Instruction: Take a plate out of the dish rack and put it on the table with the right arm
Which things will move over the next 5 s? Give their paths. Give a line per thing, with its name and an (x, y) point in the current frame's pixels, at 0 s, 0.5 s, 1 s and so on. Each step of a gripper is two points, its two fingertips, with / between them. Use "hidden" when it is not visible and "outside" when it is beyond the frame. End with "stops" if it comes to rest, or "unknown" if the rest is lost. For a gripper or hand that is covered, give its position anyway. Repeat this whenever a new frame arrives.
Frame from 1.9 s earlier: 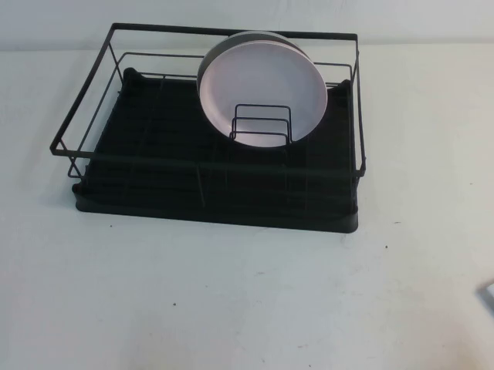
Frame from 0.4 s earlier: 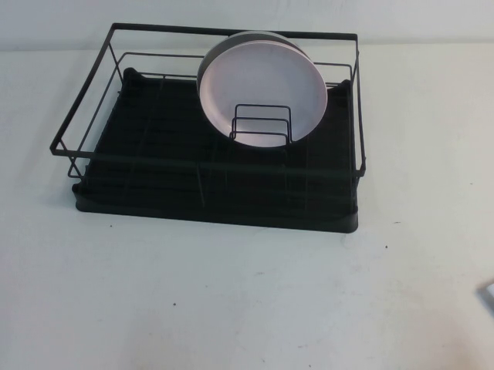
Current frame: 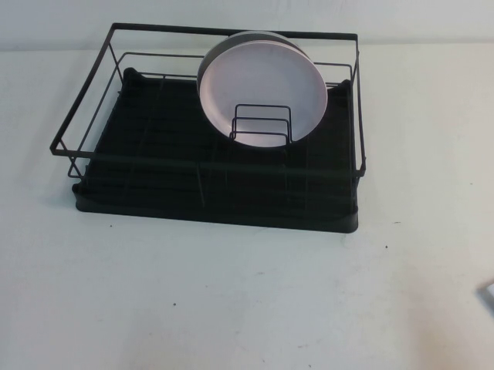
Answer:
pink plate: (263, 94) (263, 94) (263, 94) (263, 94) (263, 94) (262, 94) (256, 92) (253, 92) (252, 92) (251, 92) (250, 88)
robot's right gripper: outside outside (484, 37)/(484, 37) (345, 40)/(345, 40) (304, 57)/(313, 48) (296, 63)/(306, 47) (291, 73)/(301, 58) (288, 63)/(299, 48) (287, 77)/(297, 62) (285, 79)/(294, 67) (289, 75)/(294, 69)

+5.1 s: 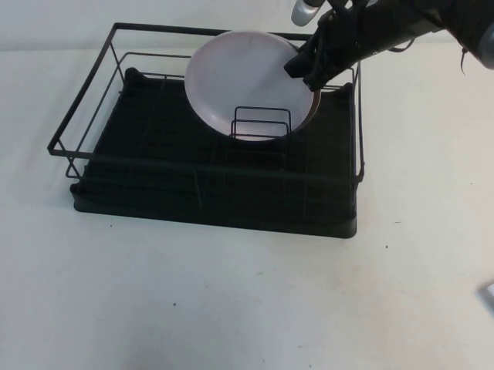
pink plate: (249, 86) (254, 80) (258, 49) (276, 9) (374, 0) (329, 94) (284, 188) (239, 281) (238, 284) stops
robot's right gripper: (290, 71)/(294, 65) (296, 65)/(300, 60) (310, 20)/(313, 17) outside outside (359, 228)/(364, 228) (298, 283)/(301, 285) (292, 287)/(304, 291) (299, 266)/(311, 266) (382, 288)/(382, 288) outside

